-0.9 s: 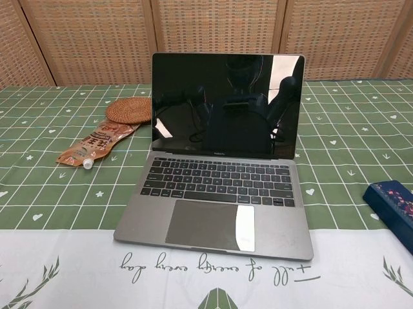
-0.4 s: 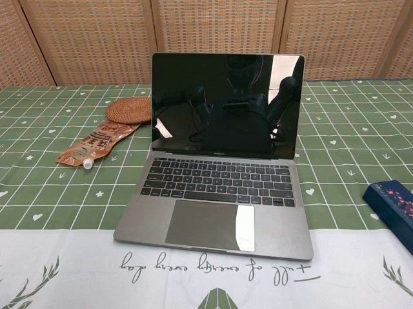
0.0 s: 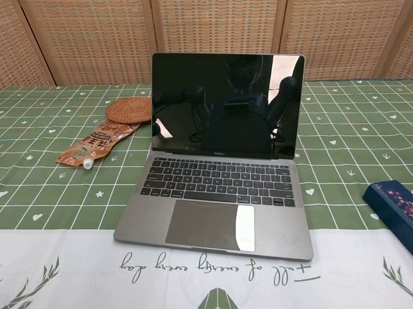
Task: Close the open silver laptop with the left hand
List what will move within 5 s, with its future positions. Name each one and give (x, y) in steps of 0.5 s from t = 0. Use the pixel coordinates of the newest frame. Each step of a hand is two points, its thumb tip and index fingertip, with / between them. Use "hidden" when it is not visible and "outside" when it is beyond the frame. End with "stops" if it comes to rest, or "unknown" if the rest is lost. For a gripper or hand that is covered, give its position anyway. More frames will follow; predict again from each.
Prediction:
silver laptop: (220, 158) (220, 158) (220, 158) (220, 158) (220, 158) (222, 158) (222, 173) (219, 197) (217, 208) stops
left robot hand: outside (39, 78)/(63, 22) (127, 50)/(169, 17) (185, 50)/(215, 32) (207, 58)/(228, 51) (212, 56)/(235, 55) (195, 86)/(227, 87) (167, 142)/(205, 150) (152, 192)/(192, 201) (142, 206)/(187, 208) (119, 194)/(165, 152)

